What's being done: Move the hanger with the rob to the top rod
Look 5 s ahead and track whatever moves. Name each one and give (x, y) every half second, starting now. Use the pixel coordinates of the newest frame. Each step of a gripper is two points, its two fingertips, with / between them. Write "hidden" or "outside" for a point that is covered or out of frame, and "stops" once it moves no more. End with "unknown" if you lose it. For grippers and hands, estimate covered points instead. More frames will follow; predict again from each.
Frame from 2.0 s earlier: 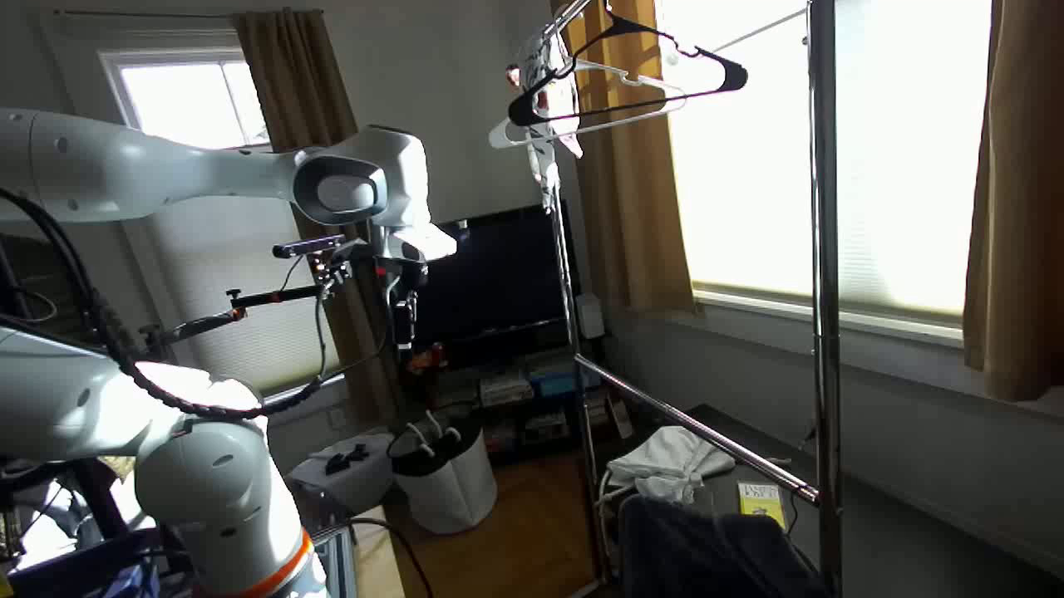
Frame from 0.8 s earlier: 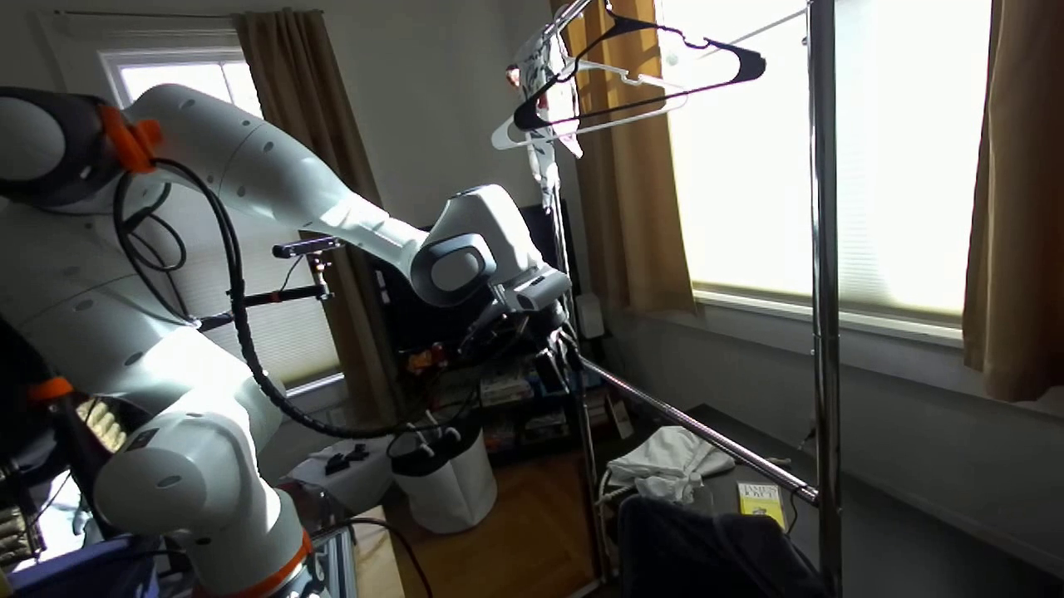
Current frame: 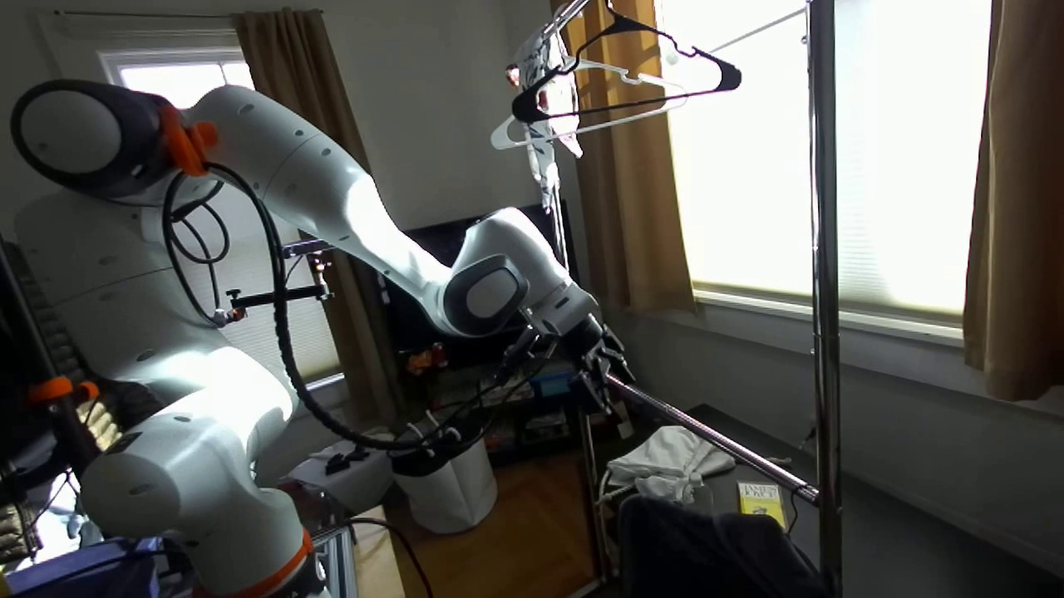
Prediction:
dark bathrobe on a hanger: (707, 555) (707, 555) (707, 555) (707, 555) (707, 555) (707, 555) (707, 555) (705, 555) (701, 545) (678, 535) (646, 532)
gripper: (621, 423)/(632, 386) (636, 503)/(660, 471) (643, 503)/(666, 470) (649, 527)/(664, 500) (678, 525)/(684, 493) (701, 548)/(703, 511) (712, 549)/(715, 533) (715, 549)/(715, 546) (712, 527)/(713, 524) (687, 506)/(688, 503) (639, 497)/(640, 494)

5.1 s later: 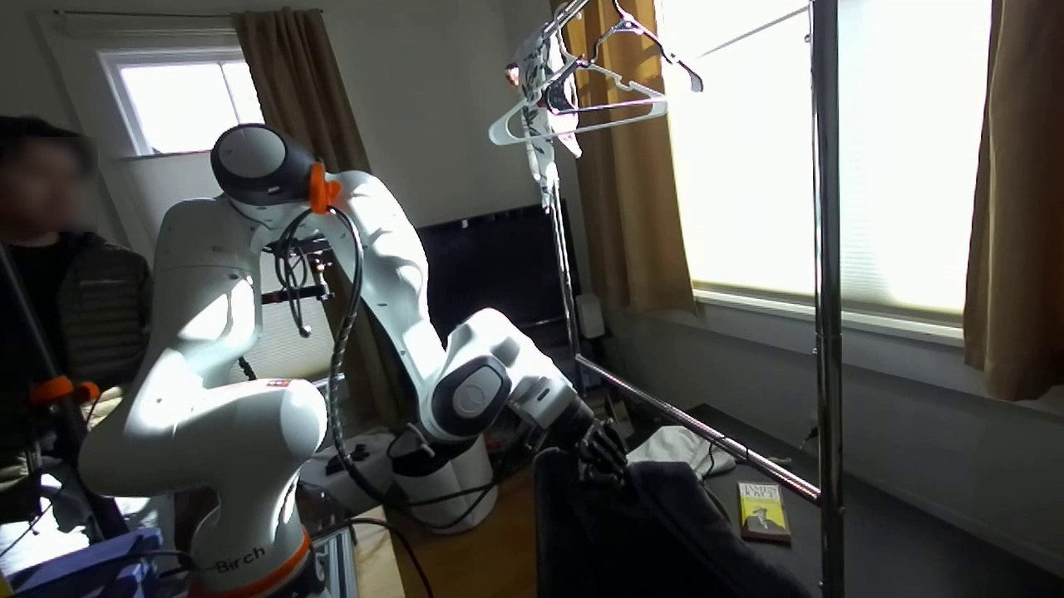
dark bathrobe on a hanger: (642, 532) (639, 525) (653, 515) (668, 505) (677, 483) (678, 471) (677, 463) (685, 448) (707, 435) (724, 427) (721, 421)
gripper: (637, 492)/(638, 489) (629, 483)/(630, 480) (633, 485)/(633, 482) (664, 451)/(665, 448) (651, 392)/(650, 391) (647, 370)/(647, 368) (642, 346)/(641, 344) (637, 311)/(635, 310) (652, 297)/(651, 295) (635, 248)/(635, 246) (628, 253)/(629, 251)

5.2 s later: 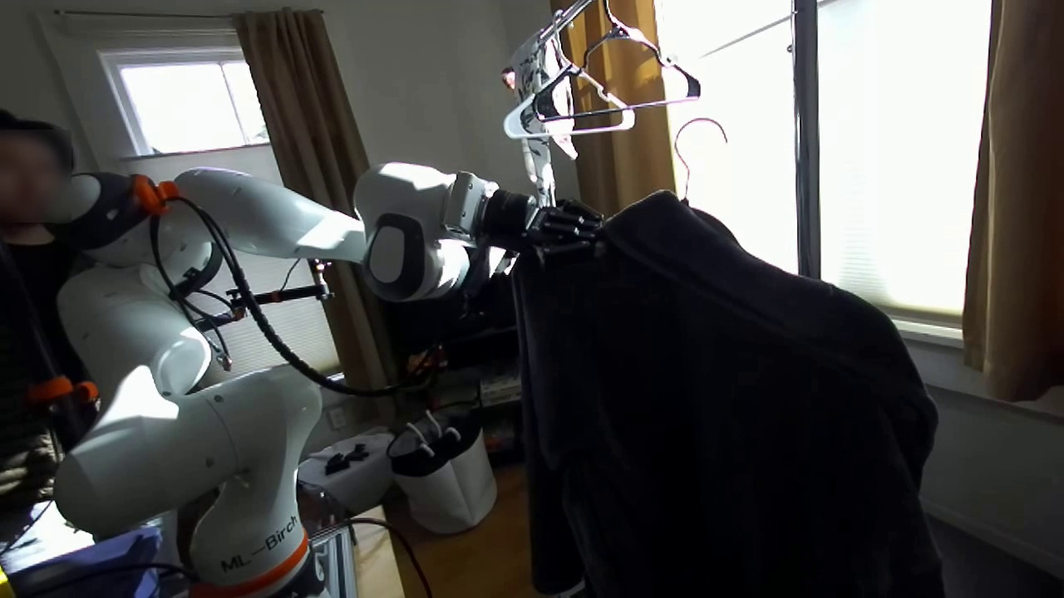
dark bathrobe on a hanger: (720, 419) (739, 344) (703, 306) (674, 324) (646, 334) (619, 340) (604, 343) (668, 325) (668, 311) (639, 306) (582, 307)
gripper: (628, 249)/(628, 246) (584, 146)/(585, 143) (543, 87)/(543, 85) (550, 105)/(550, 105) (563, 123)/(562, 123) (579, 119)/(577, 119) (612, 118)/(610, 119) (658, 83)/(654, 84) (675, 49)/(670, 51) outside/(643, 2) outside

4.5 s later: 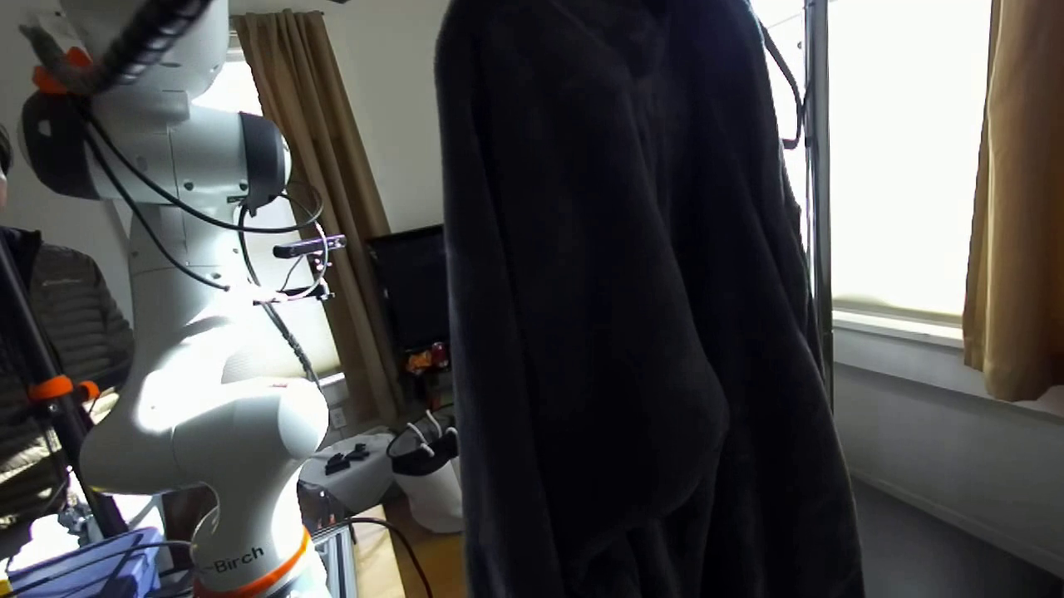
dark bathrobe on a hanger: (643, 306) (586, 307) (592, 311) (561, 315) (567, 305) (579, 294) (632, 295) (640, 298) (653, 294) (659, 295) (674, 302)
gripper: (656, 2)/(648, 5) outside (596, 1)/(588, 3) (536, 32)/(529, 33) outside outside outside outside/(620, 2) outside outside (681, 10)/(677, 14)

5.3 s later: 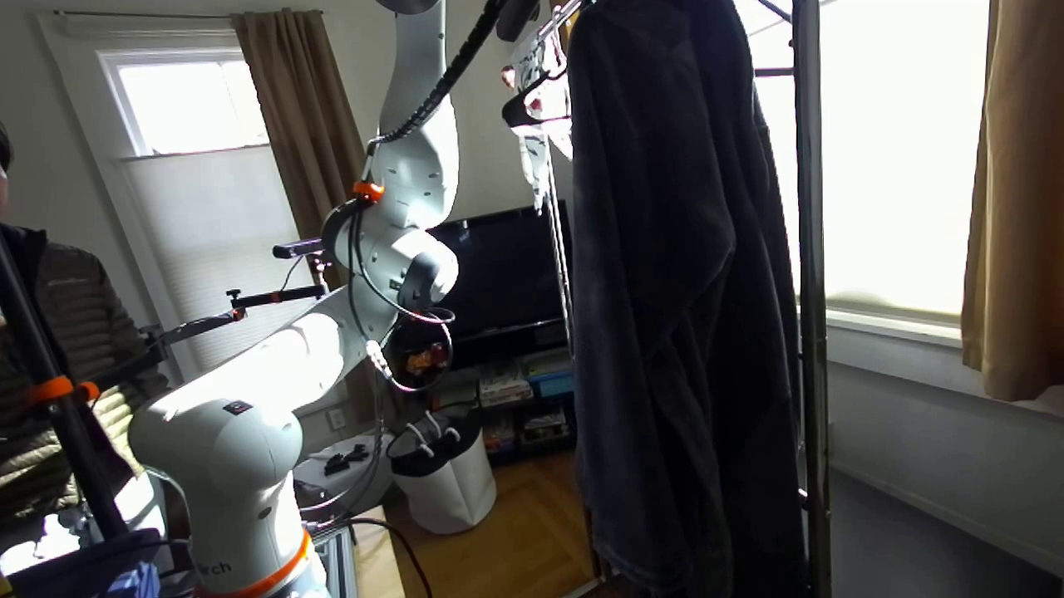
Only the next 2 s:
dark bathrobe on a hanger: (687, 304) (702, 321) stops
gripper: (682, 5)/(678, 10) outside/(667, 12) outside/(645, 17) outside outside

